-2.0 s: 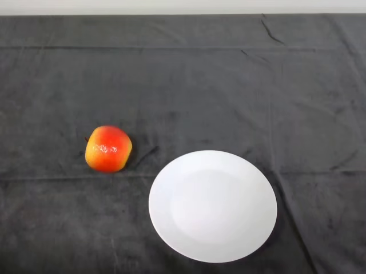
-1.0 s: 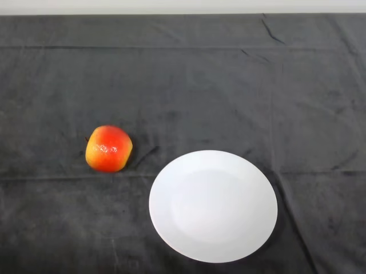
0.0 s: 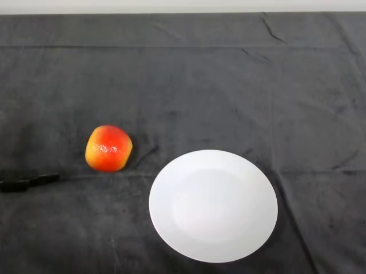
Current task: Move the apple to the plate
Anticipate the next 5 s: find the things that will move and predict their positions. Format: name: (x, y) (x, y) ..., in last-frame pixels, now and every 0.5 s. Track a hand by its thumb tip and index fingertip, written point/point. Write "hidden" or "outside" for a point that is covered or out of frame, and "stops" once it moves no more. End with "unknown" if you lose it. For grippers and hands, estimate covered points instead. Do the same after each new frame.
red and yellow apple: (108, 149) (108, 149) (108, 149) (108, 149) (112, 150) (115, 134) (152, 136) (185, 150) (210, 171) (232, 185) (235, 188)
black robot hand: (58, 178)/(0, 87) (89, 183)/(31, 88) (110, 185)/(61, 87) (131, 192)/(90, 92) (133, 173)/(130, 120) (137, 160)/(132, 106) (171, 163)/(172, 108) (200, 179)/(210, 124) (221, 202)/(242, 149) (241, 219)/(267, 166) (243, 223)/(271, 170)

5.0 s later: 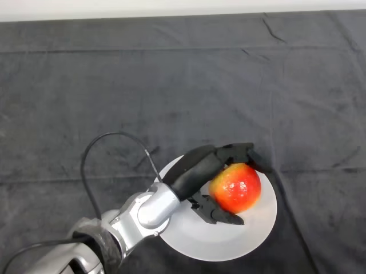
red and yellow apple: (235, 188) (237, 182) (241, 175) (236, 178) (242, 176) stops
black robot hand: (243, 223)/(271, 170) (245, 217)/(276, 150) (242, 215)/(268, 124) (210, 210)/(235, 107) (168, 181)/(172, 67) (116, 139)/(83, 15) (42, 90)/(0, 0) outside outside outside outside

